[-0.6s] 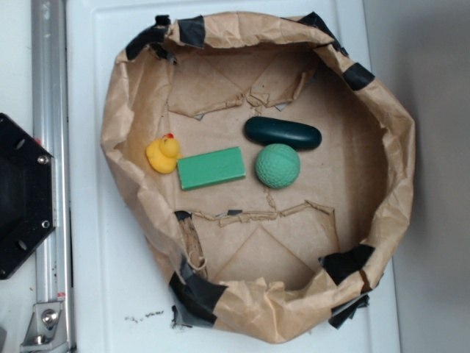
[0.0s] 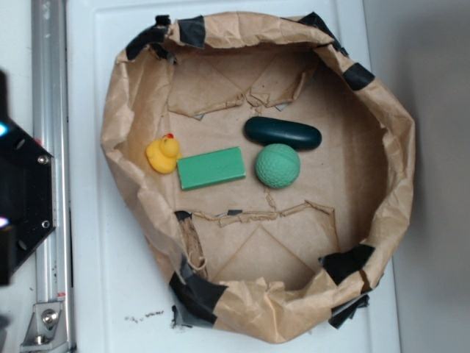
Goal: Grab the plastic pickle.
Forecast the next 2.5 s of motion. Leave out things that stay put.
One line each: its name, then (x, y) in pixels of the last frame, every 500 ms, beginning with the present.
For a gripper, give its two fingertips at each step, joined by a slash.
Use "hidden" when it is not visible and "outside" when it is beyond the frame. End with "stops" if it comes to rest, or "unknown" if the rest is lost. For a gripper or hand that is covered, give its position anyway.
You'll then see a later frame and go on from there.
dark green plastic pickle: (283, 133) (283, 133) (283, 133) (288, 128) (286, 125) (310, 126)
green dimpled ball: (278, 165) (278, 165) (278, 165) (280, 165) (281, 163) (313, 164)
green rectangular block: (211, 168) (211, 168) (211, 168) (199, 168) stops
yellow rubber duck: (163, 154) (163, 154) (163, 154) (161, 147) (167, 137) (165, 140)
black robot gripper: outside (173, 177)/(176, 102) (240, 160)/(243, 100) (284, 149)/(288, 106) (281, 146)/(285, 109) (288, 151)/(292, 107)

